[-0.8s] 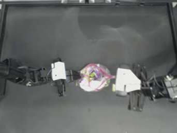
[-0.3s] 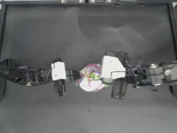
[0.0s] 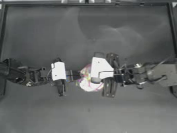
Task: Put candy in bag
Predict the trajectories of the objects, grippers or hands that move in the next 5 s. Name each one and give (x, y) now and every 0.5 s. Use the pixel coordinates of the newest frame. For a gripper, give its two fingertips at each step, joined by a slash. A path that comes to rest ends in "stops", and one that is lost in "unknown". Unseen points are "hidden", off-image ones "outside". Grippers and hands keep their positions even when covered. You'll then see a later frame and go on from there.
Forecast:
green wrapped candy: (91, 78) (88, 78) (88, 77) (88, 77) (89, 76) (90, 76) (92, 76) (93, 75) (92, 75) (91, 75) (90, 75)
left gripper: (82, 74)/(82, 76) (82, 74)/(82, 76) (82, 74)/(82, 76) (82, 74)/(82, 76) (82, 74)/(82, 76) (82, 74)/(82, 76) (81, 73)/(81, 74) (78, 72)/(78, 73) (75, 72)/(75, 73) (73, 72)/(73, 73) (71, 72)/(71, 73)
right gripper: (92, 77)/(92, 80) (89, 76)/(89, 79) (89, 74)/(89, 81) (89, 66)/(88, 81) (90, 61)/(88, 81) (93, 58)/(91, 79) (97, 57)/(95, 79) (101, 59)/(99, 80) (101, 59)/(99, 81) (102, 59)/(100, 81) (103, 59)/(101, 81)

